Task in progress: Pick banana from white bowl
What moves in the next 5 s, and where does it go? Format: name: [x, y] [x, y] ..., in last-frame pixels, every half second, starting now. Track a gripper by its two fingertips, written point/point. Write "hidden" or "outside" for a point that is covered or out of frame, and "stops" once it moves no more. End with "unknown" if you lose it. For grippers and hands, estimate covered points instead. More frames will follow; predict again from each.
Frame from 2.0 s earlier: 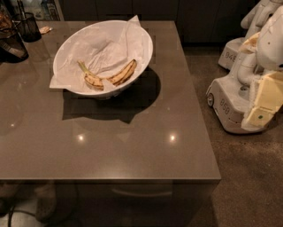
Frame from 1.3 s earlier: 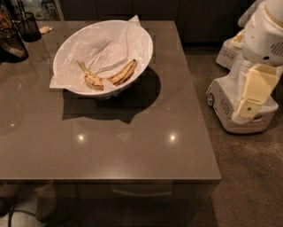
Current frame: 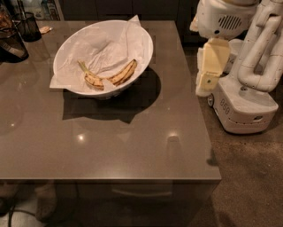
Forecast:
robot gripper: [204, 94]/[201, 89] [184, 66]/[181, 63] [168, 55]/[166, 52] [156, 53]/[154, 50] [140, 53]/[138, 50] [126, 55]/[125, 51] [117, 60]/[116, 55] [110, 61]/[110, 57] [105, 64]/[104, 59] [101, 68]/[101, 63] [99, 74]/[99, 67]

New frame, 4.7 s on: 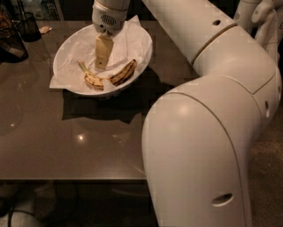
spotted ripe banana: [109, 79] [109, 79] [109, 79] [109, 79] [109, 79] [109, 79] [109, 79] [109, 78] [108, 78] [109, 75] [110, 71]
robot gripper: [100, 70]/[100, 64] [98, 75]/[98, 69] [98, 79]/[98, 72] [98, 82]/[98, 75] [99, 85]/[99, 76] [99, 87]/[100, 78] [100, 90]/[100, 79] [100, 90]/[101, 80] [101, 88]/[102, 80] [104, 86]/[105, 77] [104, 82]/[105, 74]

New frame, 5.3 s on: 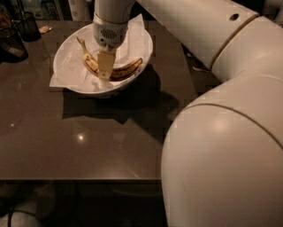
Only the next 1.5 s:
spotted ripe banana: [110, 68] [109, 63] [107, 58] [105, 58]
robot gripper: [104, 80]/[105, 70] [102, 74]/[103, 65] [98, 69]/[99, 59] [97, 69]/[98, 60]

